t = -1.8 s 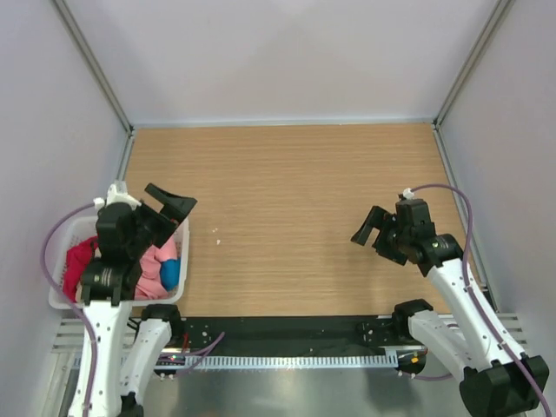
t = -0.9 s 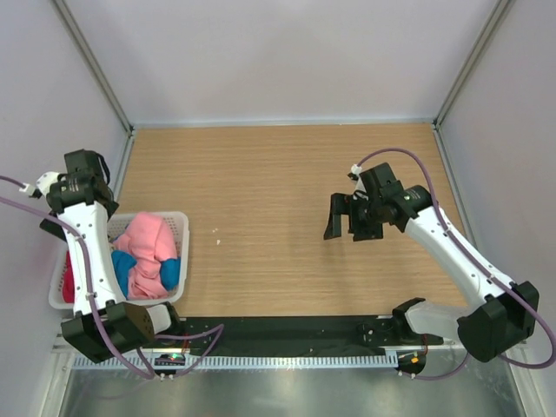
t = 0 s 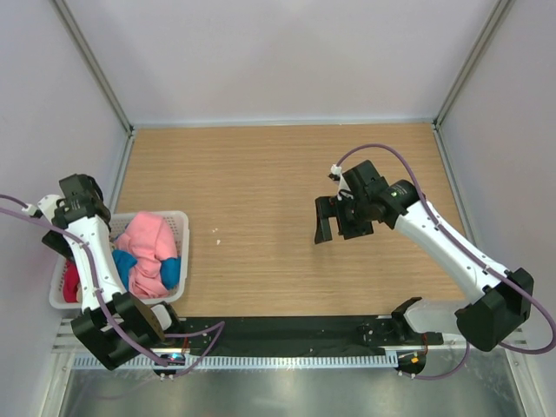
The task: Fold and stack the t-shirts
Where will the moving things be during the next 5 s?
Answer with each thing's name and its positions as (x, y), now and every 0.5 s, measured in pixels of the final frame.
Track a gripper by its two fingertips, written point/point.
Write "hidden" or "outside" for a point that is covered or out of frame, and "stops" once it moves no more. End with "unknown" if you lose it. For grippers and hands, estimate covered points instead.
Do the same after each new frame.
red t-shirt: (83, 268) (86, 226) (84, 182) (69, 135) (117, 114) (251, 189) (300, 224) (302, 226) (304, 225) (306, 225) (290, 216)
robot's left gripper: (77, 266)/(91, 249) (68, 212)/(68, 212) (26, 108)/(26, 108) outside outside (287, 74)/(287, 74) (251, 205)/(271, 195) (240, 252)/(261, 245) (251, 252)/(267, 246) (263, 235)/(263, 235) (249, 197)/(249, 197)
robot's right gripper: (315, 240)/(342, 236) (317, 245)/(344, 240) (317, 250)/(344, 246) (312, 246)/(339, 246) (309, 248)/(335, 254) (326, 228)/(355, 234) (328, 247)/(355, 248) (303, 241)/(327, 249) (300, 234)/(317, 244) (315, 235)/(315, 235) (313, 195)/(314, 195)

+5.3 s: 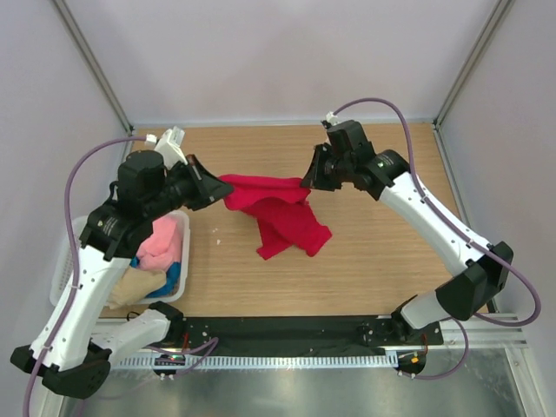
red t-shirt: (280, 209) (271, 227) (243, 193) (247, 195) (322, 212) (334, 206) stops
robot's left gripper: (232, 186)/(232, 186) (232, 201)/(232, 201) (155, 145)/(155, 145) (252, 171)/(252, 171) (348, 219)/(369, 221) (257, 210)/(275, 203) (259, 273)/(270, 270) (267, 271)/(275, 271) (266, 274)/(275, 274) (266, 270)/(266, 270) (265, 265)/(265, 265)
robot's right gripper: (302, 184)/(302, 184) (300, 205)/(300, 205) (242, 88)/(242, 88) (322, 110)/(322, 110) (390, 129)/(395, 133) (365, 185)/(378, 189) (370, 230)/(383, 237) (377, 229)/(390, 237) (382, 231)/(395, 238) (389, 238)/(402, 246) (393, 254)/(406, 263)

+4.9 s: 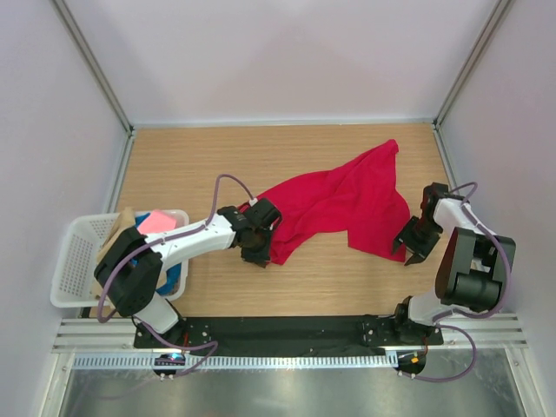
red t-shirt: (334, 205) (335, 205) (337, 196) (340, 173) (367, 143) (351, 132) (330, 135) (332, 96) (334, 108) (322, 126) (345, 158)
robot's left gripper: (265, 265)/(265, 265) (266, 262)/(266, 262) (261, 253)/(261, 253) (248, 182)/(248, 182) (214, 134)/(214, 134) (156, 88)/(156, 88) (178, 63)/(178, 63) (174, 57)/(174, 57) (169, 61)/(169, 61) (156, 80)/(156, 80) (127, 100)/(127, 100)
robot's right gripper: (393, 254)/(405, 263) (396, 253)/(407, 262) (403, 250)/(403, 250) (457, 125)/(457, 125) (495, 56)/(495, 56) (540, 11)/(540, 11) (513, 9)/(513, 9) (510, 4)/(510, 4) (519, 1)/(519, 1) (523, 21)/(523, 21) outside

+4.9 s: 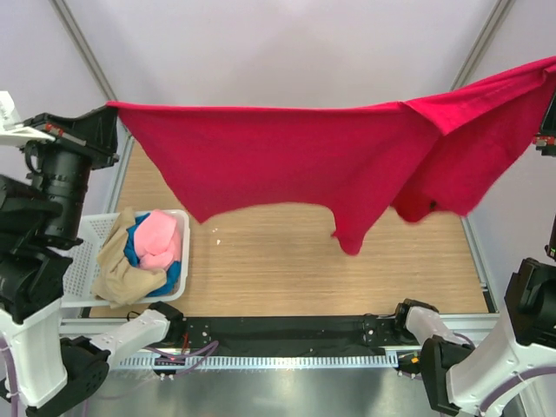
red t-shirt: (346, 152) (343, 203) (323, 177) (318, 175) stops
robot's left gripper: (118, 102)/(118, 102) (208, 123)/(208, 123) (215, 125)/(215, 125) (207, 122)/(230, 118) (210, 176)/(221, 173) (208, 198)/(220, 193) (211, 205)/(221, 201) (211, 202)/(219, 198) (212, 199)/(222, 195) (218, 197)/(218, 197) (218, 197)/(218, 197)
robot's right gripper: outside (478, 64)/(478, 64) (414, 98)/(414, 98) (405, 98)/(416, 109) (336, 195)/(351, 200) (352, 211)/(364, 216) (353, 211)/(366, 216) (354, 217)/(367, 222) (355, 218)/(367, 223) (360, 224)/(374, 230) (356, 238)/(367, 245)

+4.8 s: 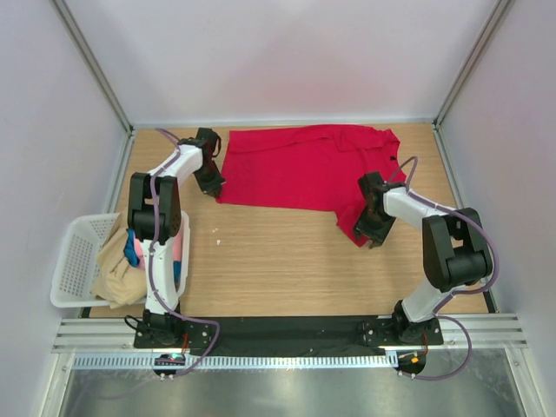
red t-shirt: (316, 174) (316, 174) (321, 155) (332, 139) (339, 133) (336, 130) (342, 182) (333, 221) (323, 209) (327, 201) (326, 205)
robot's left gripper: (218, 197)/(218, 197) (219, 198)/(219, 198) (220, 183)/(220, 183) (219, 122)/(219, 122) (211, 71)/(211, 71) (175, 54)/(175, 54) (117, 104)/(117, 104) (185, 120)/(185, 120) (222, 150)/(222, 150) (225, 130)/(225, 130) (226, 149)/(226, 149)
robot's right gripper: (358, 240)/(370, 246) (360, 239)/(361, 240) (389, 196)/(389, 196) (432, 116)/(432, 116) (465, 53)/(465, 53) (546, 23)/(546, 23) outside (485, 78)/(485, 78) (411, 116)/(411, 116) (401, 116)/(401, 116) (405, 143)/(405, 143)

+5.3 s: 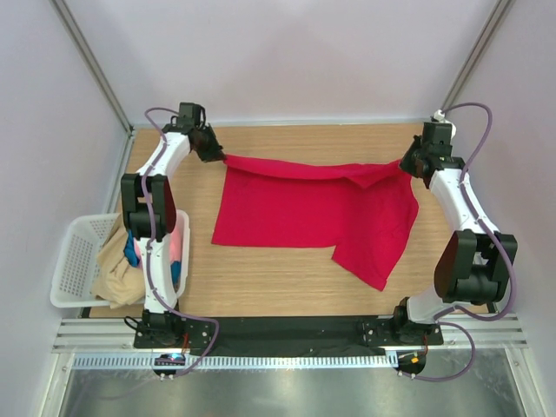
red t-shirt: (326, 212) (326, 213) (326, 212) (326, 204) (326, 199) (326, 203) (326, 208) stops
robot's left gripper: (226, 158)/(226, 158) (225, 181)/(225, 181) (226, 180)/(226, 180) (231, 142)/(231, 142) (230, 146)/(230, 146) (230, 155)/(230, 155) (229, 170)/(229, 170) (229, 175)/(229, 175) (229, 177)/(229, 177) (221, 185)/(228, 179) (240, 153)/(242, 151)
robot's right gripper: (404, 164)/(404, 164) (402, 178)/(402, 178) (404, 171)/(404, 171) (412, 119)/(412, 119) (402, 118)/(402, 118) (406, 134)/(406, 134) (405, 158)/(405, 158) (404, 165)/(404, 165) (402, 175)/(402, 175) (405, 174)/(418, 181) (400, 151)/(412, 157)

